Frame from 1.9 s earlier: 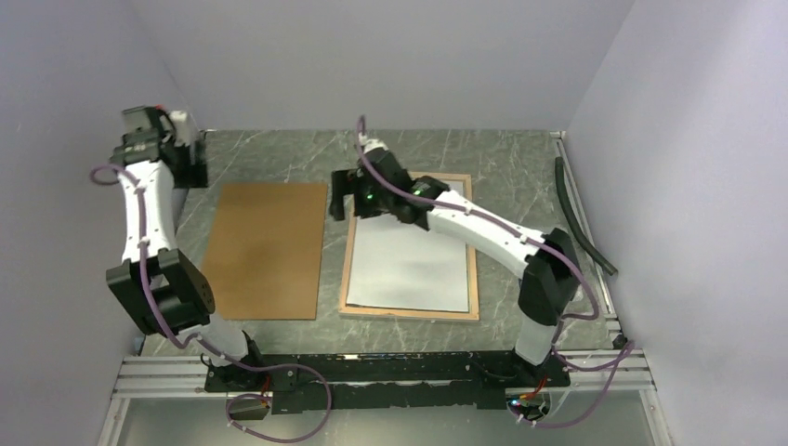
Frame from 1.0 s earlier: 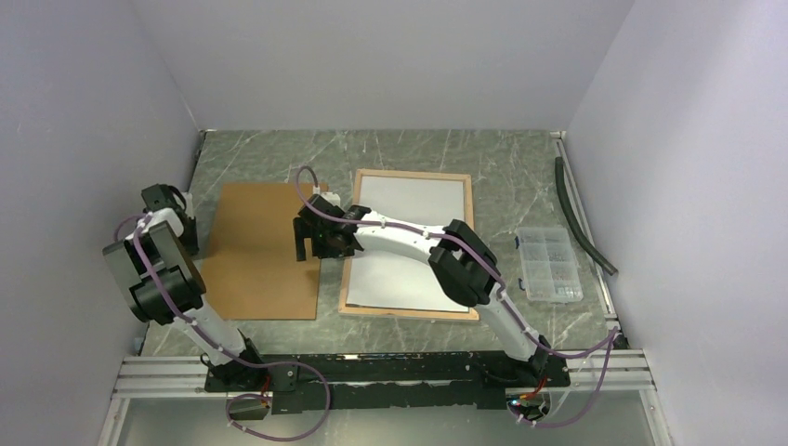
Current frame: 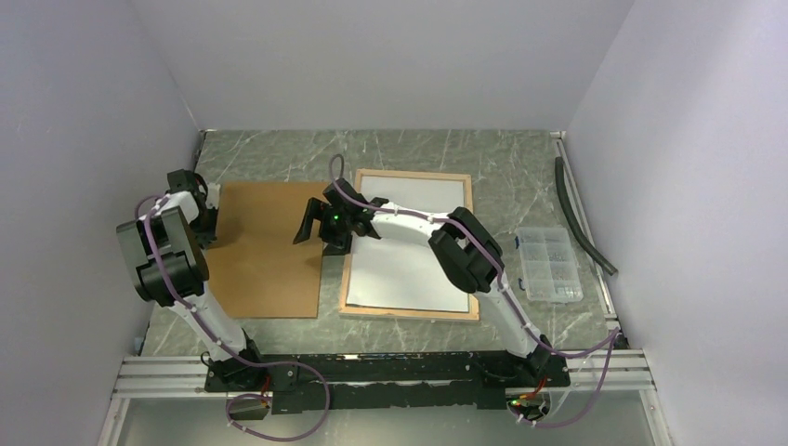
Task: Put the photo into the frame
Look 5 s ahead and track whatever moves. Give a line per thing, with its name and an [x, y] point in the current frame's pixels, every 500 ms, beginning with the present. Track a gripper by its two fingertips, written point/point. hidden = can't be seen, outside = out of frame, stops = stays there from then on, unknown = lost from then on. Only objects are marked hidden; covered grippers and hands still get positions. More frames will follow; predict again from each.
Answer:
brown backing board: [267, 248] [265, 240] [287, 231] [315, 241] [324, 246] [324, 244] [327, 238] [336, 207] [343, 164] [322, 172] [319, 185]
robot's left gripper: [206, 248]/[209, 248] [210, 245]/[212, 245] [240, 238]/[241, 239] [265, 241]/[266, 241] [269, 242]/[270, 243] [269, 243]/[270, 243] [275, 248]/[276, 248] [257, 183]/[275, 194] [264, 214]/[281, 255] [281, 202]/[286, 222] [285, 210]/[285, 210]
robot's right gripper: [295, 243]/[322, 254] [293, 227]/[317, 242] [316, 208]/[333, 226] [359, 228]/[373, 247] [364, 238]/[380, 254] [364, 242]/[377, 252] [347, 234]/[349, 235] [357, 189]/[357, 189] [367, 169]/[367, 169] [353, 174]/[353, 175] [347, 173]/[358, 197]

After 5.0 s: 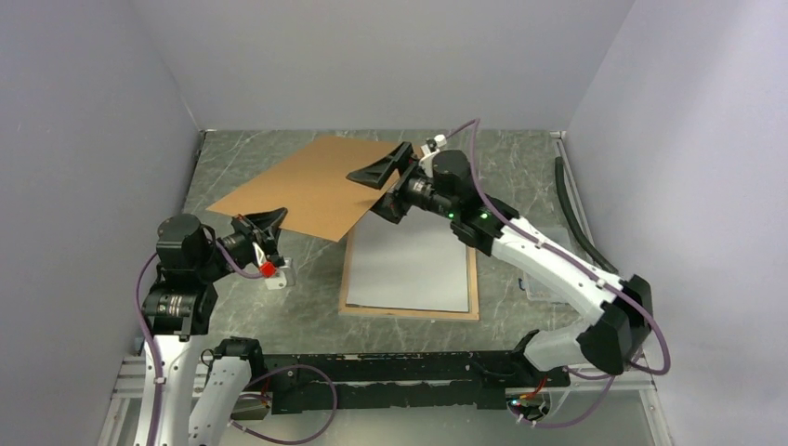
brown backing board: [319, 186] [320, 184] [321, 202] [318, 208] [315, 212] [328, 153] [394, 140] [425, 183] [422, 216] [421, 227] [419, 223]
robot's left gripper: [286, 210]/[286, 210] [284, 208]/[284, 208] [287, 223]/[287, 223] [287, 223]/[287, 223] [279, 190]/[288, 220] [241, 124]/[274, 168] [231, 84]/[272, 112] [241, 152]/[273, 161] [273, 199]/[299, 201] [312, 212]/[330, 214] [332, 221]/[341, 222]
robot's right gripper: [350, 174]/[362, 199] [405, 202]/[428, 177] [393, 238]/[399, 194] [377, 220]/[379, 202] [375, 216]/[375, 215] [386, 181]/[386, 181] [427, 125]/[428, 125] [464, 156]/[464, 157] [465, 188]/[466, 188] [461, 194]/[462, 194] [459, 192]/[459, 193]

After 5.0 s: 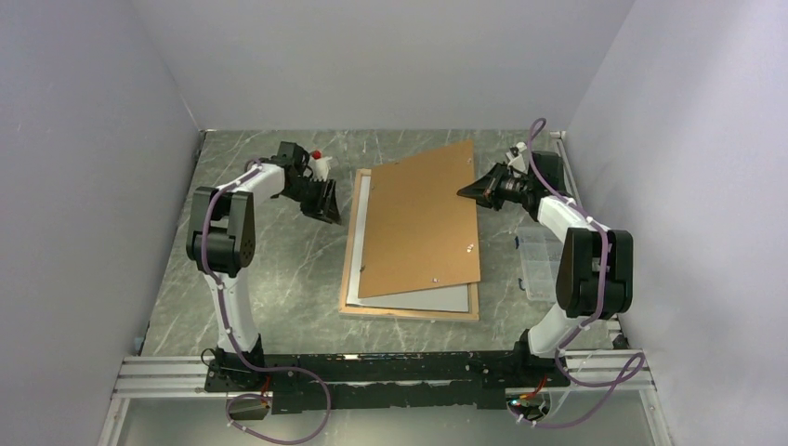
brown backing board: [419, 223] [413, 226] [409, 230] [407, 232] [407, 233] [408, 234] [410, 235] stops
robot's left gripper: [333, 221]/[341, 222] [340, 228]/[345, 229] [344, 233]/[348, 233] [345, 233]/[348, 234] [346, 234]/[347, 234] [347, 235]/[347, 235] [348, 236]/[348, 236] [348, 236]/[348, 236] [348, 236]/[348, 236] [345, 235]/[345, 235] [340, 232]/[340, 232]
robot's right gripper: [459, 192]/[459, 193] [453, 195]/[453, 195] [449, 198]/[449, 198] [446, 202]/[447, 202] [448, 203]/[448, 204] [453, 209]/[453, 210] [452, 210]/[452, 210] [451, 211]/[451, 212] [437, 214]/[454, 223] [434, 222]/[466, 229] [438, 221]/[470, 225]

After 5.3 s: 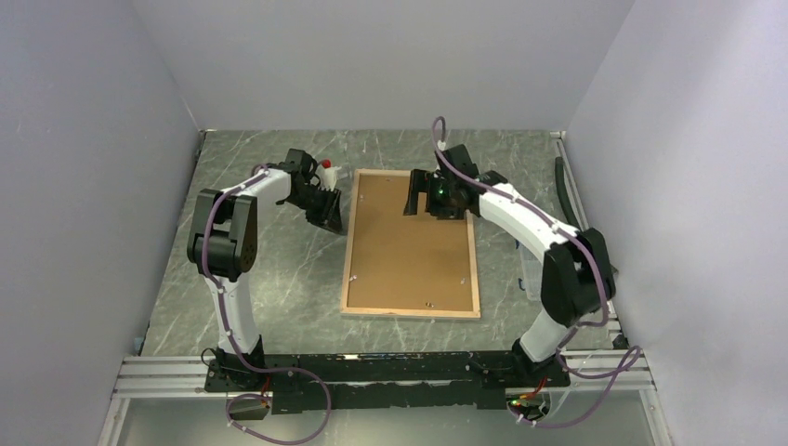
robot's left gripper: [340, 232]/[344, 233] [343, 246]/[346, 246] [345, 245]/[346, 245] [346, 249]/[346, 249] [346, 249]/[346, 249] [346, 249]/[346, 249] [343, 236]/[344, 236] [346, 241]/[347, 241] [347, 241]/[347, 241] [347, 241]/[347, 241] [344, 216]/[349, 215]
robot's right gripper: [407, 212]/[439, 217] [364, 262]/[385, 268] [342, 276]/[359, 282] [341, 277]/[356, 283] [337, 274]/[352, 280] [337, 272]/[351, 277] [340, 240]/[357, 245] [342, 262]/[359, 266] [335, 267]/[351, 271] [334, 268]/[351, 271] [355, 211]/[372, 217]

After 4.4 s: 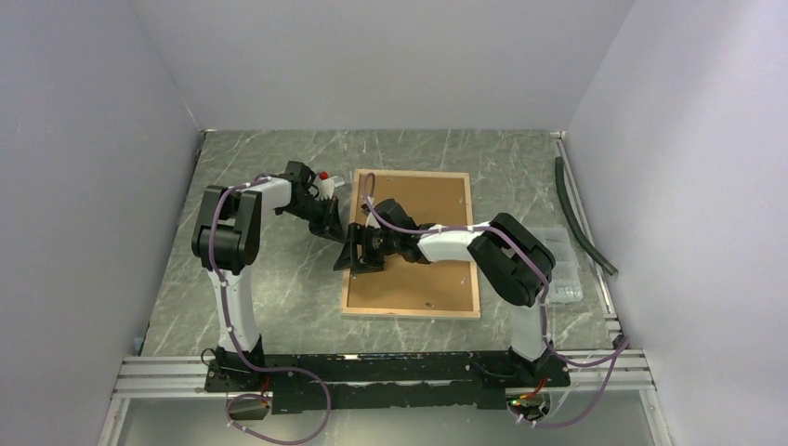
robot's left gripper: [347, 241]/[347, 241] [344, 220]/[348, 219] [351, 215]/[354, 213] stops
robot's right gripper: [335, 268]/[351, 272] [349, 218]/[366, 224] [360, 199]/[377, 207] [353, 193]/[367, 201] [348, 193]/[362, 201] [347, 193]/[360, 201] [353, 195]/[368, 203] [352, 194]/[366, 202] stops

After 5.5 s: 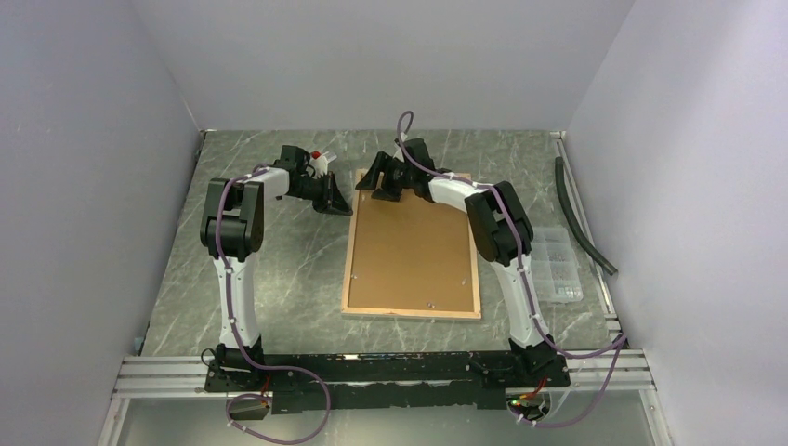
robot's left gripper: [352, 213]/[352, 213] [352, 213]/[353, 213] [352, 213]/[353, 213] [352, 213]/[353, 213] [352, 213]/[352, 213] [345, 220]/[345, 220] [348, 222]/[348, 221] [348, 222]/[348, 222] [343, 228]/[343, 228] [343, 256]/[343, 256] [350, 268]/[351, 269]
robot's right gripper: [357, 188]/[371, 196] [352, 189]/[366, 197] [349, 189]/[362, 197] [349, 189]/[362, 197] [348, 188]/[362, 197] [360, 187]/[376, 197] [347, 196]/[363, 205] [346, 192]/[360, 202] [376, 177]/[395, 190] [471, 175]/[494, 195] [449, 177]/[468, 197]

